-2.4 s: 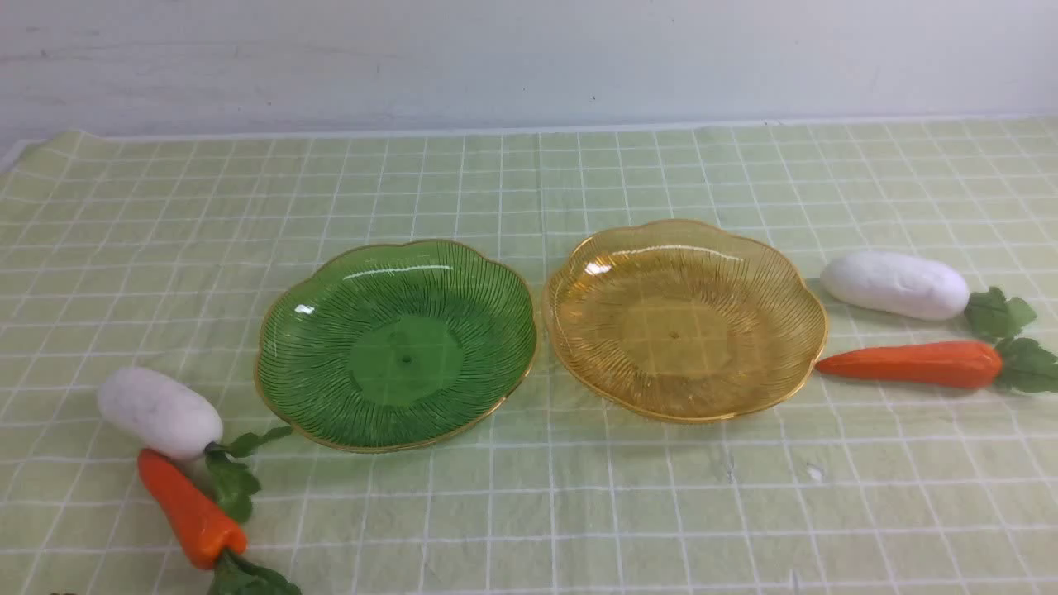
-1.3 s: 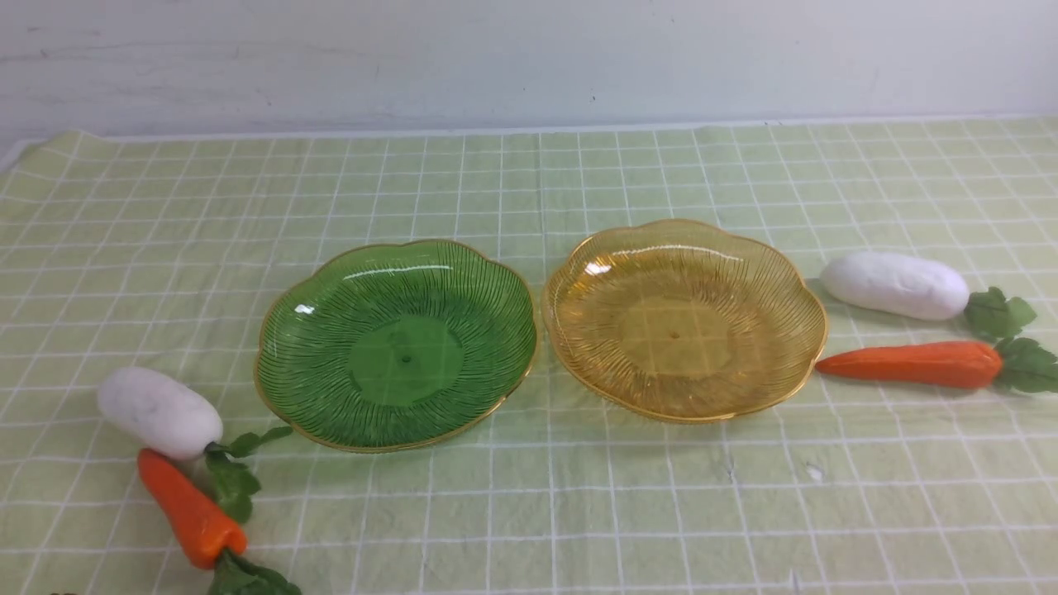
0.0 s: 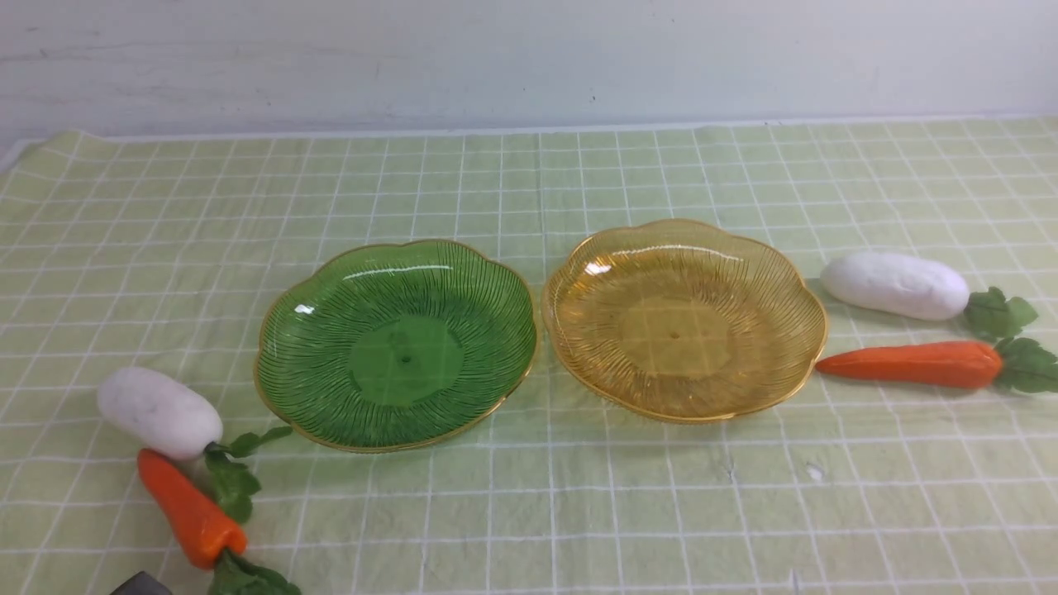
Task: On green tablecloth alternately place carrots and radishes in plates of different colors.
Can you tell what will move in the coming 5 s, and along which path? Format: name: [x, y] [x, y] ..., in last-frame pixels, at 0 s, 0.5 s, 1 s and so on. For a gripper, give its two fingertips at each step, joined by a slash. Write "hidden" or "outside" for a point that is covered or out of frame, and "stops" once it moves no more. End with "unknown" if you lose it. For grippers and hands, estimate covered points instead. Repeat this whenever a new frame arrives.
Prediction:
white radish with leaves: [916, 291] [916, 291] [916, 291] [916, 291] [916, 291] [916, 291] [917, 283] [918, 269] [911, 258] [823, 243] [743, 247]
robot's left gripper: [149, 591]/[149, 591] [143, 581]/[143, 581] [188, 593]/[188, 593] [169, 567]/[170, 567] [151, 558]/[173, 551] [137, 567]/[185, 551] [131, 568]/[180, 553] [114, 569]/[164, 556] stops
robot's right gripper: outside outside outside outside [1003, 370]/[1011, 370] [936, 259]/[1008, 237] [900, 275]/[961, 238] [903, 280]/[961, 245] [897, 285]/[949, 246] [917, 194]/[973, 163] [709, 283]/[755, 261]

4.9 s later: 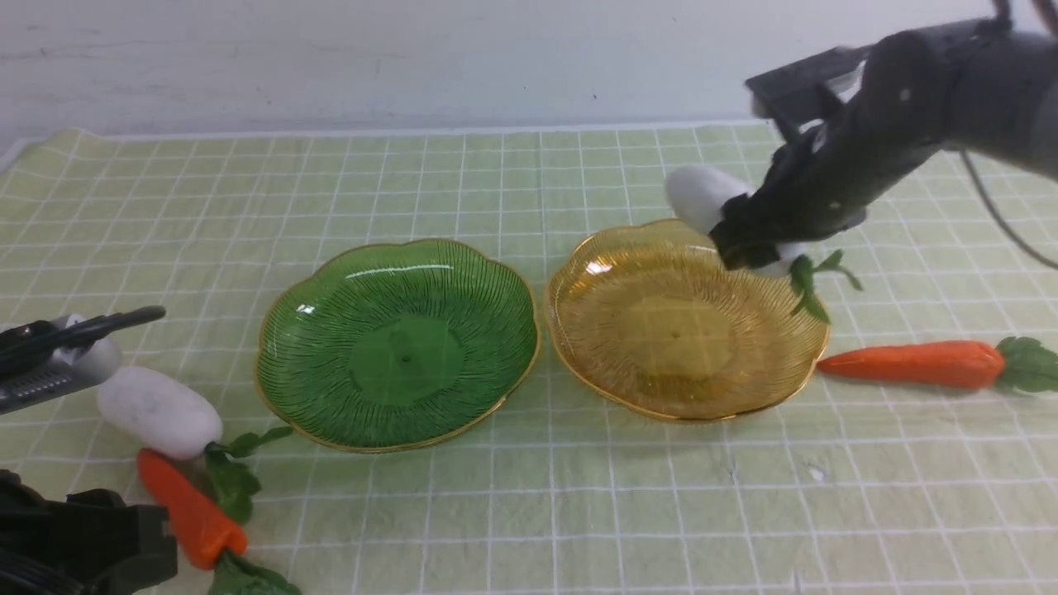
white radish with leaves: [752, 231] [705, 311] [692, 336] stops
orange carrot with leaves: [946, 364] [946, 364] [946, 364] [946, 364] [946, 364] [946, 364] [944, 362] [955, 284] [650, 193] [459, 267] [374, 336]
robot's left gripper: [113, 569]/[164, 556] [113, 569]/[163, 556] [114, 558]/[164, 545] outside/[170, 583] outside/[170, 583] [124, 573]/[172, 560] [124, 574]/[172, 560] [124, 577]/[172, 563] [124, 577]/[172, 563] [124, 577]/[172, 563] [86, 521]/[137, 506]
robot's right gripper: [732, 260]/[780, 238] [701, 338]/[770, 316] [739, 233]/[784, 217] [899, 277]/[900, 277] [1001, 322]/[1001, 322] [938, 335]/[969, 358] [919, 353]/[959, 396] [933, 303]/[966, 319] [634, 170]/[664, 177] [403, 284]/[463, 274] [541, 151]/[575, 148]

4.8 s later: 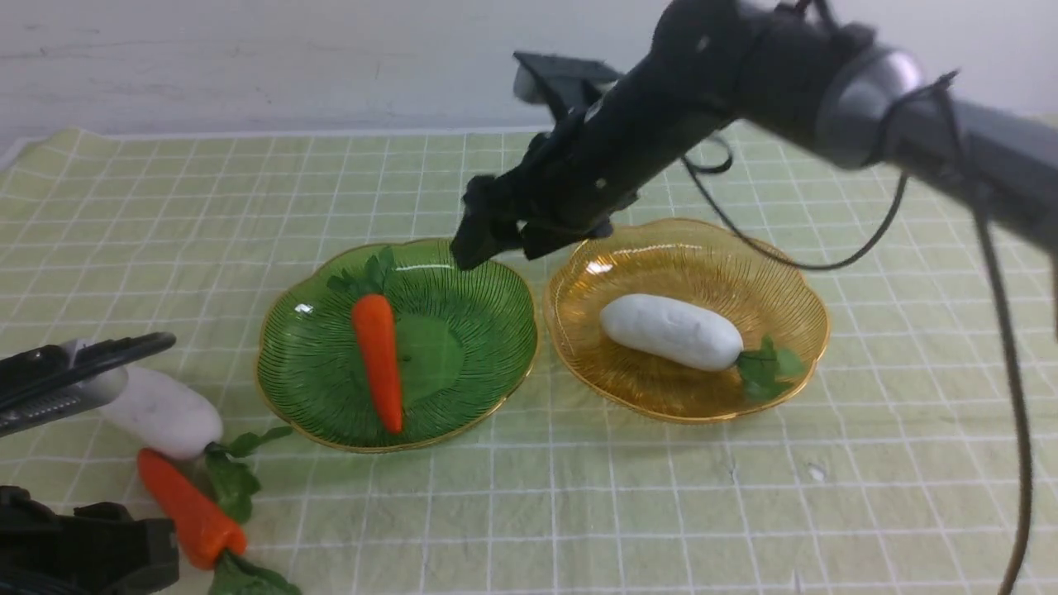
orange carrot with leaves: [374, 336] [374, 336] [374, 336] [374, 336] [374, 336] [385, 336] [406, 336] stops
orange carrot with leaves: [208, 529] [208, 529] [208, 529] [178, 543] [178, 479] [282, 371] [357, 375] stops
white radish with leaves: [179, 430] [179, 430] [179, 430] [186, 420] [185, 422] [188, 421] [188, 421] [181, 424] [186, 397] [337, 274] [609, 316]
robot's left gripper: [114, 572]/[164, 559] [84, 526]/[149, 500] [173, 522]/[227, 490] [172, 571]/[215, 551] [144, 465]/[192, 448] [283, 319]/[335, 307] [206, 275]/[284, 256] [101, 407]/[173, 367] [116, 407]/[179, 377] [356, 247]/[413, 226] [595, 284]/[654, 269]
robot's right gripper: [471, 246]/[526, 238] [633, 194]/[636, 194] [791, 451]/[791, 451] [796, 469]/[797, 469] [792, 461]/[792, 461] [789, 455]/[790, 455] [791, 458]/[791, 458] [786, 448]/[786, 448] [787, 449]/[787, 449] [873, 424]/[873, 424] outside

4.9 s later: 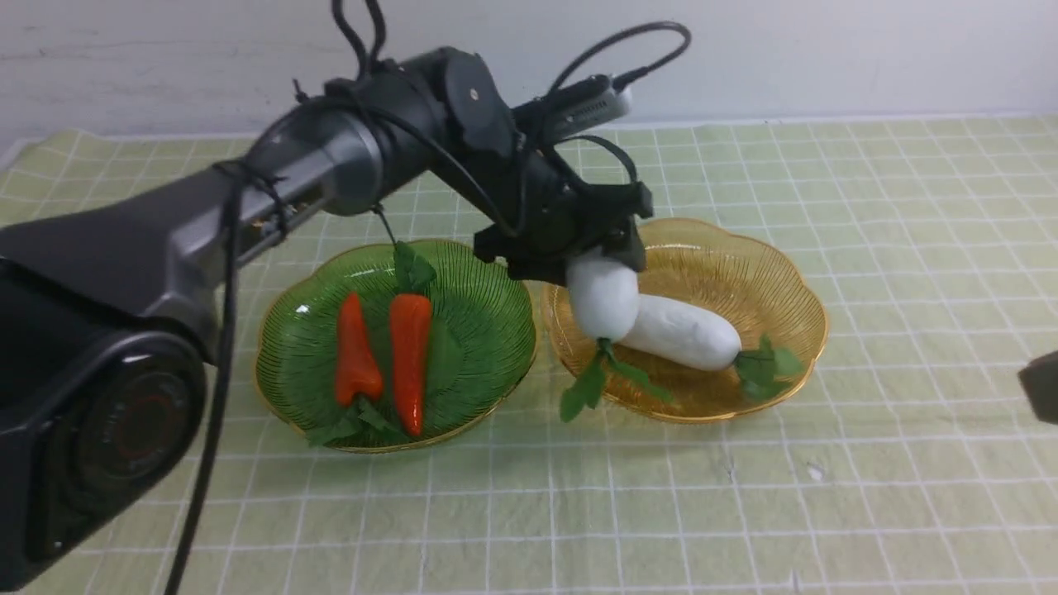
white radish with leaves: [607, 314] [619, 322] [608, 339] [602, 347] stops
robot's left gripper: [583, 278]/[639, 264] [606, 259]/[676, 233] [557, 174]/[584, 162] [557, 156]/[557, 156] [556, 157]/[556, 157] [543, 160]/[543, 160] [514, 163]/[514, 163] [511, 128]/[511, 128] outside [237, 38]/[237, 38] outside
robot's right gripper: [1042, 389]/[1042, 389] outside outside outside outside outside outside outside outside outside outside

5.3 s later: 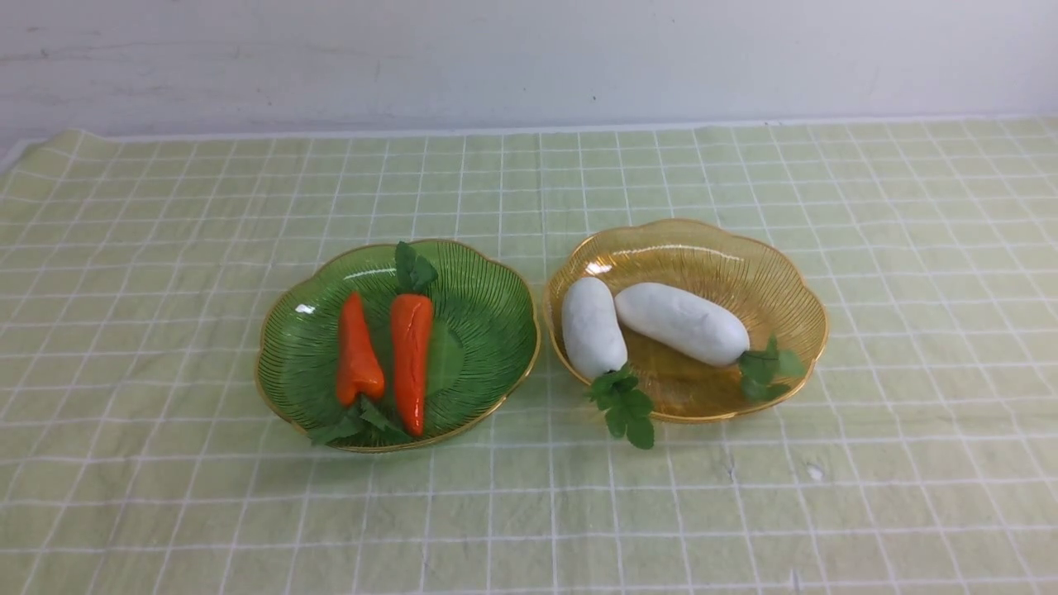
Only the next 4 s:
robot's left gripper: outside outside [46, 512]/[46, 512] [109, 576]/[109, 576] outside stops

